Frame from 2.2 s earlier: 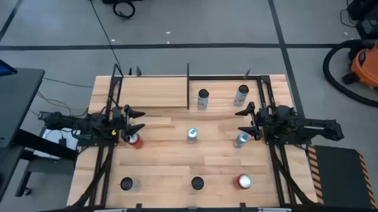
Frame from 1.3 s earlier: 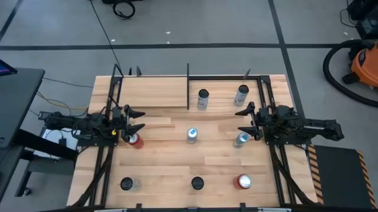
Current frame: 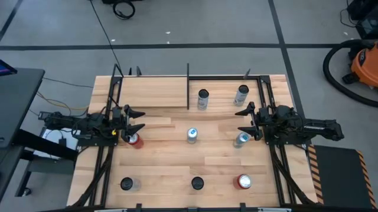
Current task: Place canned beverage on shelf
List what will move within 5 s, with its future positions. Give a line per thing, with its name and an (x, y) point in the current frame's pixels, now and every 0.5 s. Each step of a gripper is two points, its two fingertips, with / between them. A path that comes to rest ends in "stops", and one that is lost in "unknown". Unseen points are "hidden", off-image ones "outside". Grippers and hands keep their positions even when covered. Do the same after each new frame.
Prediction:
robot's left gripper: (146, 114)/(145, 125) (146, 114)/(145, 125) (145, 113)/(145, 124) (141, 110)/(140, 120) (142, 110)/(142, 122) (141, 107)/(142, 120) stops

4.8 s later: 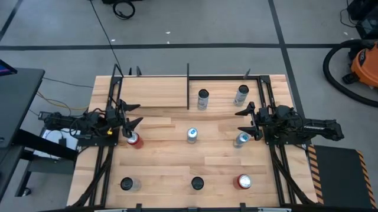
robot's left gripper: (141, 105)/(143, 118) (144, 109)/(146, 120) (142, 106)/(144, 118) (144, 97)/(148, 110) (165, 78)/(171, 91) (187, 72)/(192, 85) (200, 80)/(203, 92) (205, 82)/(207, 94) (204, 86)/(207, 97) (204, 87)/(207, 98) (204, 89)/(207, 100)

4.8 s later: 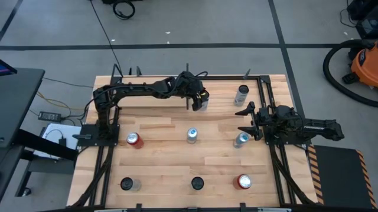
silver can with black lid: (203, 100) (203, 101) (204, 102) (205, 102) (206, 98) (201, 84) (189, 73) (175, 77) (162, 80) (149, 81) (144, 81)
robot's left gripper: (204, 89)/(207, 100) (204, 90)/(206, 101) (203, 92)/(206, 102) (204, 93)/(206, 101) (208, 88)/(209, 98) (203, 71)/(205, 81) (183, 54)/(187, 64) (164, 51)/(170, 60) (160, 61)/(165, 69) (149, 68)/(155, 75) (141, 69)/(148, 76)

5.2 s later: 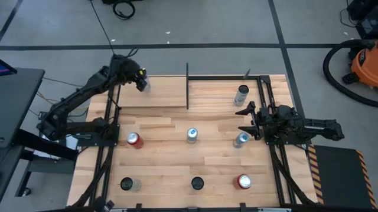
robot's left gripper: (139, 69)/(146, 76) (138, 68)/(145, 74) (138, 68)/(146, 75) (139, 67)/(147, 73) (141, 63)/(150, 69) (157, 71)/(164, 79) (161, 78)/(166, 88) (153, 81)/(157, 92) (148, 74)/(155, 83) (142, 68)/(151, 73) (137, 63)/(147, 69)

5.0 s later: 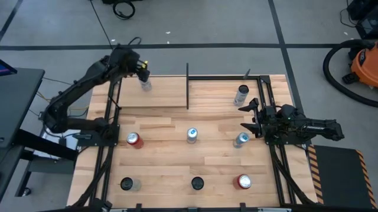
silver can with black lid: (144, 80) (144, 80) (144, 80) (144, 80) (144, 80) (144, 80) (144, 80) (140, 83) (133, 79) stops
robot's left gripper: (137, 63)/(147, 69) (141, 65)/(150, 70) (135, 66)/(145, 72) (136, 66)/(146, 71) (138, 65)/(147, 71) (138, 70)/(147, 75) (139, 72)/(147, 77) (135, 74)/(142, 79) (127, 71)/(136, 74) stops

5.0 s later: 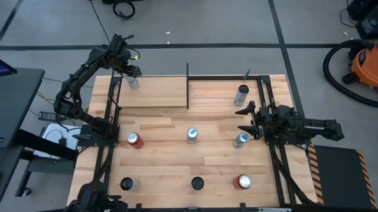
robot's left gripper: (125, 70)/(133, 73) (124, 70)/(134, 74) (124, 70)/(134, 74) (124, 71)/(134, 75) (123, 67)/(133, 71) (123, 62)/(133, 66) (134, 62)/(143, 69) (144, 74)/(150, 85) (153, 84)/(157, 96) (155, 95)/(158, 107) (157, 110)/(157, 124)
robot's right gripper: (238, 126)/(235, 113) (238, 126)/(235, 113) (238, 126)/(235, 113) (238, 126)/(235, 113) (238, 126)/(235, 113) (240, 123)/(237, 109) (242, 119)/(240, 105) (251, 114)/(247, 99) (247, 113)/(243, 99) (229, 119)/(227, 104) (211, 124)/(210, 111)

